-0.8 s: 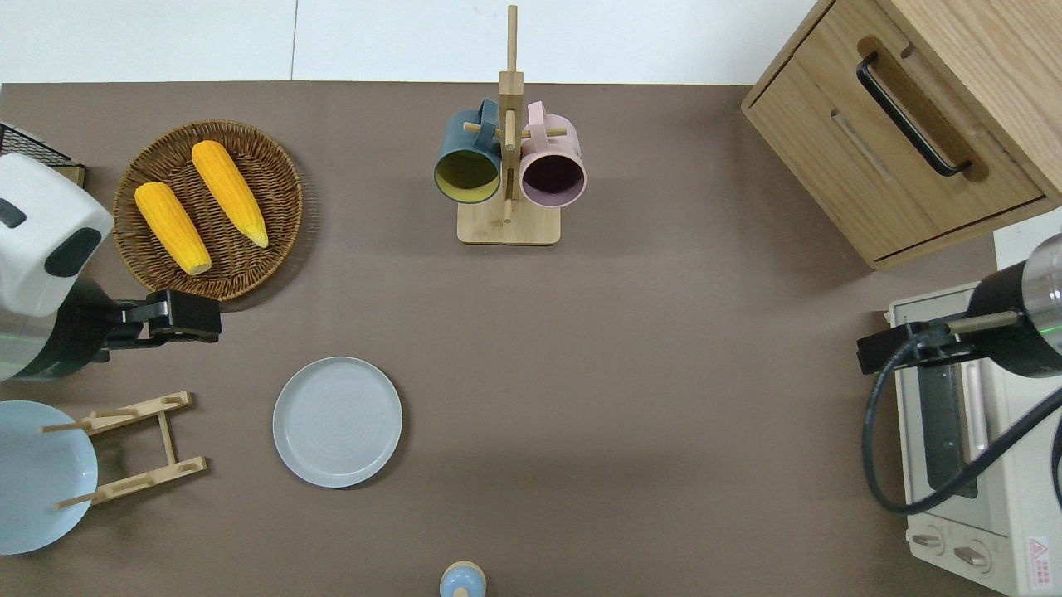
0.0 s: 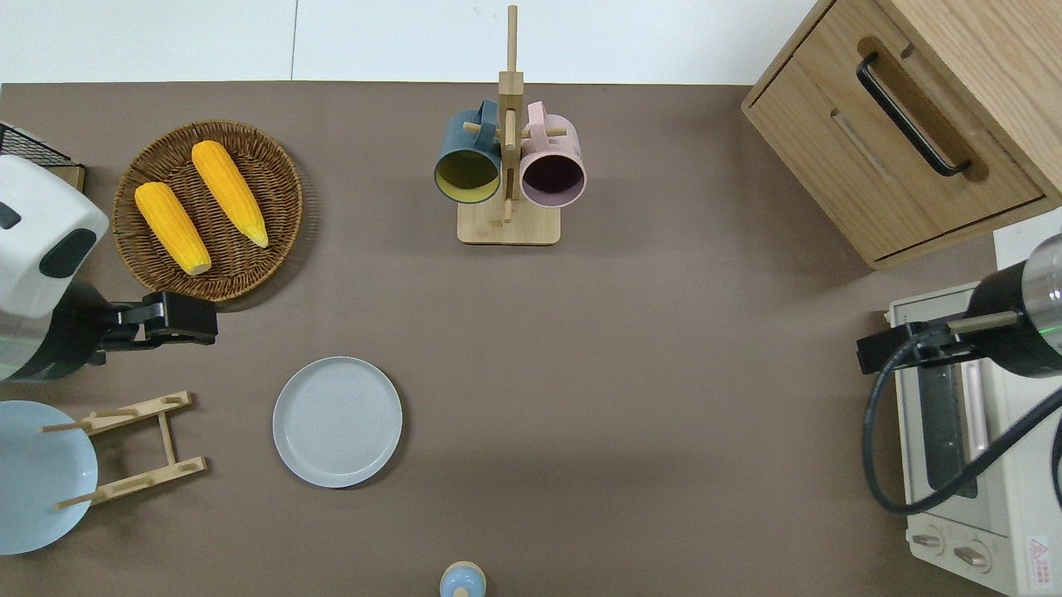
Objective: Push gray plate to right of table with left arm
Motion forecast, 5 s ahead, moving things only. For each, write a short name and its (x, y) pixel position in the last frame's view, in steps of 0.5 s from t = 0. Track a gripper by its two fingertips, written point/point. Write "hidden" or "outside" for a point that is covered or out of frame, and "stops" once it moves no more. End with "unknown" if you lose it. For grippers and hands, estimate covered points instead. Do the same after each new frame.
gray plate: (337, 421) (337, 421) (337, 421) (337, 421) (337, 421) (337, 421) (338, 418) (405, 405) (533, 410) (568, 408) (602, 407)
left gripper: (216, 310)/(216, 335) (223, 338)/(222, 362) (265, 388)/(265, 401) (293, 409)/(294, 421) (303, 417)/(305, 429) (305, 418)/(307, 429) (305, 416)/(307, 428) (374, 414)/(378, 427) (511, 426)/(518, 436) (543, 427)/(551, 436) (576, 427)/(585, 435)

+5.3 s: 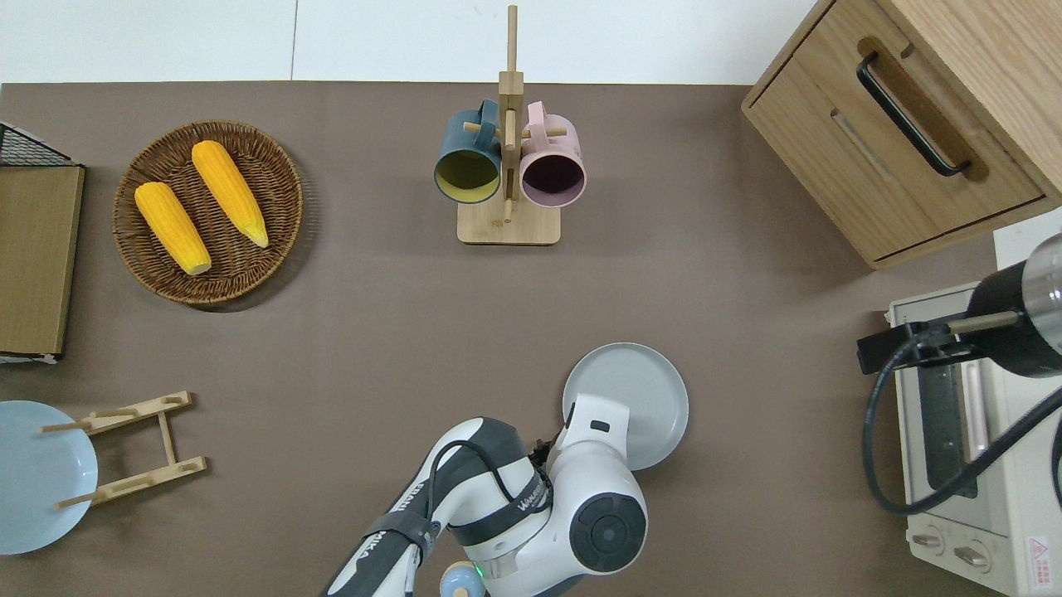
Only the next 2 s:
left gripper: (597, 428)/(607, 434) (583, 414)/(593, 421) (446, 355)/(446, 368) (310, 344)/(308, 360) (246, 332)/(245, 351)

